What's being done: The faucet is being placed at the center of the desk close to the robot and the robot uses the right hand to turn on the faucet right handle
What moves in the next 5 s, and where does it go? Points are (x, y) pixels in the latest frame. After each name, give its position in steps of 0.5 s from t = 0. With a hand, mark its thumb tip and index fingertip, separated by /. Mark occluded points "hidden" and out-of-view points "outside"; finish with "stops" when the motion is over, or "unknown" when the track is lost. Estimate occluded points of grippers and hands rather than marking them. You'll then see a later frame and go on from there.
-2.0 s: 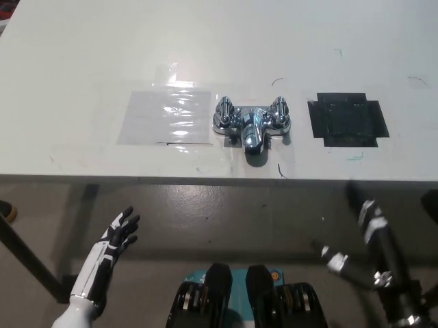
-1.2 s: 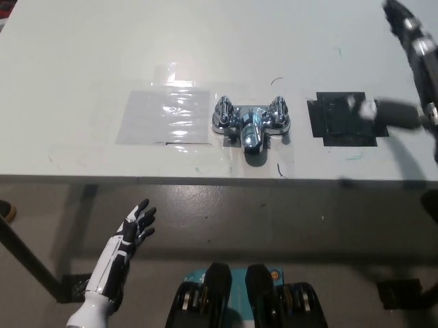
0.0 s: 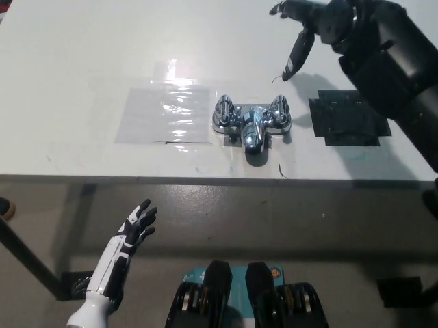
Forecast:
left hand: (136, 225)/(149, 200) (138, 223)/(149, 199) (138, 222)/(149, 198) (138, 219)/(149, 195) (140, 219)/(150, 195) (141, 219)/(152, 195) (142, 219)/(153, 195) (143, 219)/(153, 194) (143, 217)/(153, 193) stops
right hand: (284, 79)/(271, 13) (278, 91)/(263, 29) (282, 101)/(270, 46) (282, 103)/(273, 48) (280, 97)/(270, 40) (279, 98)/(269, 41) (272, 101)/(262, 44) (270, 106)/(260, 49) (272, 116)/(261, 62) (275, 120)/(267, 72) (279, 113)/(284, 67)

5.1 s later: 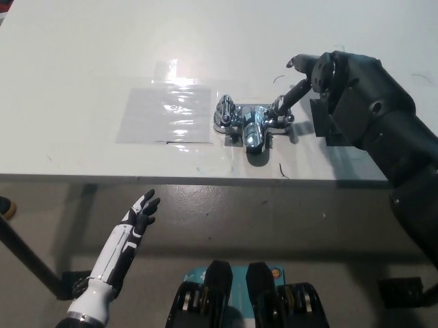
chrome faucet lever handle: (284, 109) (288, 106) (290, 105) (291, 104) (294, 101) (296, 97) (295, 96) stops
left hand: (143, 215)/(153, 190) (144, 214)/(153, 190) (144, 210)/(153, 186) (144, 208)/(154, 183) (145, 204)/(155, 179) (146, 203)/(156, 178) (146, 203)/(157, 178) (146, 204)/(157, 180) (147, 206)/(157, 183) stops
right hand: (280, 112)/(287, 66) (288, 109)/(296, 63) (292, 102)/(302, 59) (294, 103)/(304, 61) (302, 104)/(314, 62) (314, 102)/(323, 58) (334, 77)/(343, 34) (366, 38)/(382, 5) (370, 56)/(378, 30) (374, 92)/(381, 54) (389, 97)/(404, 39)

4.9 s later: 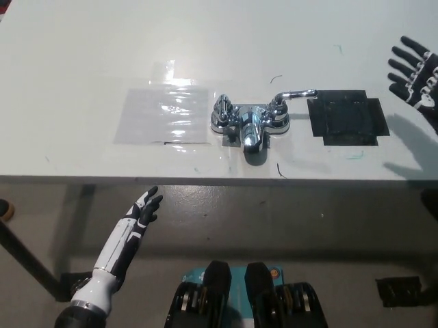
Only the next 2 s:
left hand: (147, 208)/(157, 187) (146, 206)/(155, 185) (140, 199)/(151, 176) (138, 217)/(149, 193) (140, 225)/(151, 202)
right hand: (390, 88)/(402, 38) (386, 132)/(411, 44) (355, 217)/(393, 114) (320, 251)/(351, 173) (309, 271)/(337, 198)

